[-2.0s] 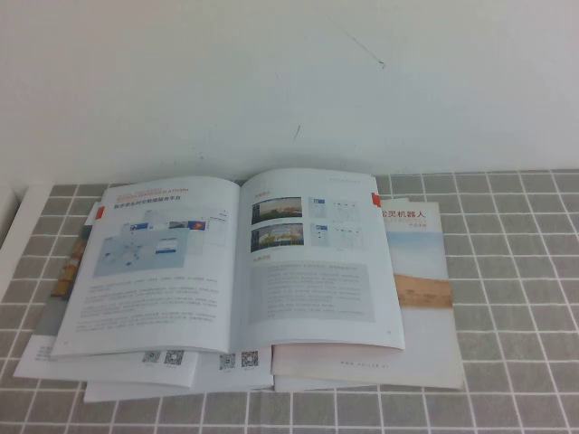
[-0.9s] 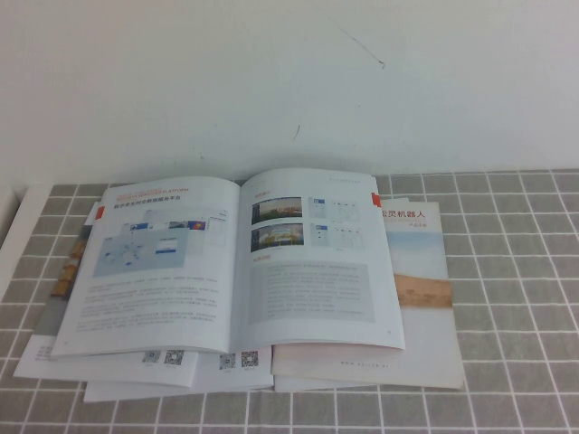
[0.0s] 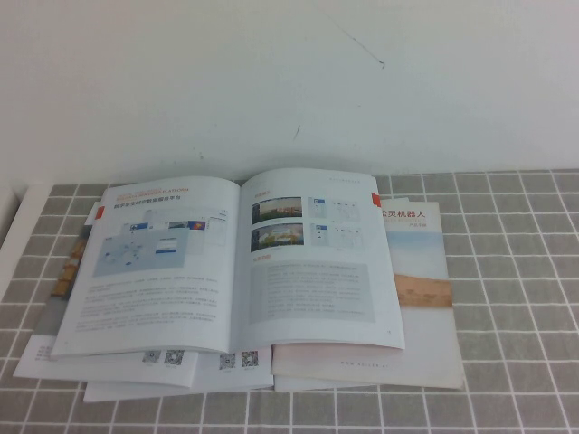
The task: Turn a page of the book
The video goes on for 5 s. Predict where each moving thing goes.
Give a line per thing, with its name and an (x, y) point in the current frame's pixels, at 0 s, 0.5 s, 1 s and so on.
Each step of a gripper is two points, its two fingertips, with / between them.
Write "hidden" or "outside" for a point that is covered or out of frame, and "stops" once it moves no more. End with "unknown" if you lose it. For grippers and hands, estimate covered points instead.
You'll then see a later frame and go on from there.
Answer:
robot's left gripper: outside outside outside outside outside (131, 224)/(131, 224) (185, 240)/(185, 240) (186, 290)/(186, 290) (186, 300)/(186, 300) stops
robot's right gripper: outside outside outside outside outside (561, 170)/(561, 170) (418, 255)/(428, 251) (375, 282)/(395, 279) (368, 282)/(388, 279) (346, 258)/(364, 257) (355, 245)/(372, 244)

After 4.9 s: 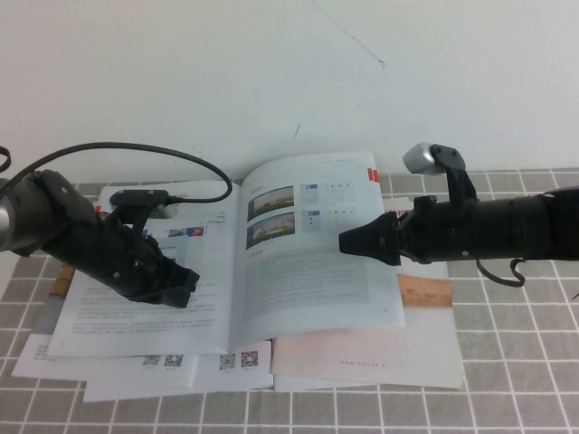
open book: (232, 258) (232, 259) (232, 261) (231, 254) (231, 246) (231, 242) (232, 246) (232, 248) (232, 251) (232, 256) (232, 258)
robot's left gripper: (186, 301)/(186, 301) (186, 301)/(186, 301) (186, 301)/(186, 301) (186, 301)/(186, 301) (186, 301)/(186, 301) (187, 301)/(187, 301) (186, 294)/(186, 294) (254, 63)/(254, 63) (272, 169)/(272, 169) (167, 230)/(167, 230) (174, 243)/(174, 243)
robot's right gripper: (340, 242)/(356, 240) (371, 256)/(389, 254) (365, 268)/(381, 269) (349, 243)/(362, 245) (338, 229)/(345, 228) (327, 234)/(336, 231) (340, 245)/(354, 240) (344, 256)/(358, 249) (344, 257)/(358, 251) (351, 271)/(366, 265) (390, 203)/(405, 200)

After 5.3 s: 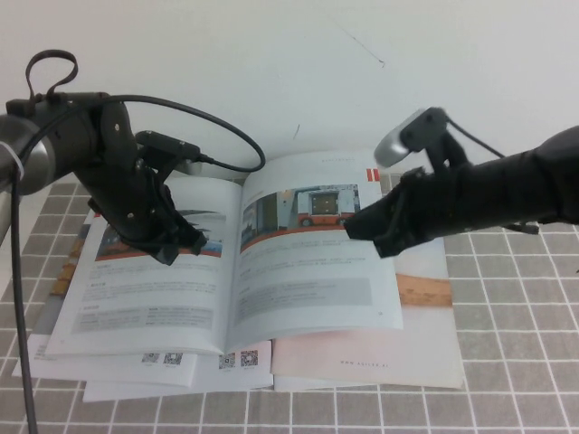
robot's left gripper: (169, 254)/(169, 254) (165, 281)/(165, 281) (174, 267)/(174, 267) (101, 89)/(101, 89) outside outside outside outside outside outside outside
robot's right gripper: (350, 227)/(351, 225) (383, 310)/(384, 310) (384, 275)/(384, 275) (451, 126)/(451, 126) outside outside outside outside outside stops

